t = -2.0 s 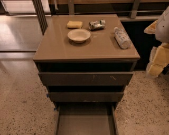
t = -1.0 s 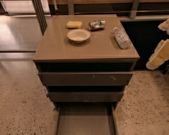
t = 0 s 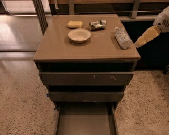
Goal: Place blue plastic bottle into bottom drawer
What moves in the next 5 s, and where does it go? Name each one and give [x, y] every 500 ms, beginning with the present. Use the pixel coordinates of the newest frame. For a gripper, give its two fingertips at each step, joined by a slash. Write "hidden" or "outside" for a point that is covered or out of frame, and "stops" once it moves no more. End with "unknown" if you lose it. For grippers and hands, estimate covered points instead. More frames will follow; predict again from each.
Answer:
clear plastic bottle with blue label: [123, 39] [123, 39] [122, 39] [122, 39] [122, 39] [122, 38] [122, 38] [121, 38] [122, 37] [124, 35] [124, 35]
robot gripper with yellow fingers: [136, 46]/[142, 37] [128, 43]/[133, 36] [130, 44]/[135, 37] [126, 42]/[131, 36] [123, 40]/[127, 35] [120, 39]/[123, 34] [116, 40]/[118, 34] [115, 40]/[118, 34] [116, 39]/[120, 33] [120, 37]/[125, 32] [121, 37]/[126, 32]

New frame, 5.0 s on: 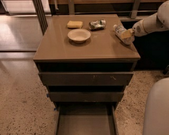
clear plastic bottle with blue label: [124, 35] [129, 35] [137, 38] [142, 46] [142, 50] [138, 57] [131, 74] [128, 87] [125, 94] [122, 96] [114, 104]
robot gripper with yellow fingers: [121, 37]/[126, 32] [128, 36]/[132, 32] [138, 39]/[140, 36] [144, 47]/[145, 45] [144, 52]/[146, 50] [140, 60]/[143, 58] [133, 80]/[137, 78] [132, 92]/[135, 91] [129, 98]/[132, 98] [126, 99]/[129, 101] [118, 106]/[120, 108]

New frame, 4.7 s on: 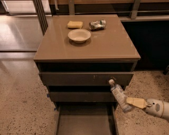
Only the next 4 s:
clear plastic bottle with blue label: [121, 97] [110, 107] [98, 117] [94, 120] [92, 122] [93, 123] [93, 124] [95, 124] [95, 124]
robot gripper with yellow fingers: [125, 100]/[128, 102] [114, 108]/[116, 111] [102, 117]/[104, 121] [97, 119]/[99, 122] [94, 120]/[96, 122] [94, 121]/[96, 123] stops

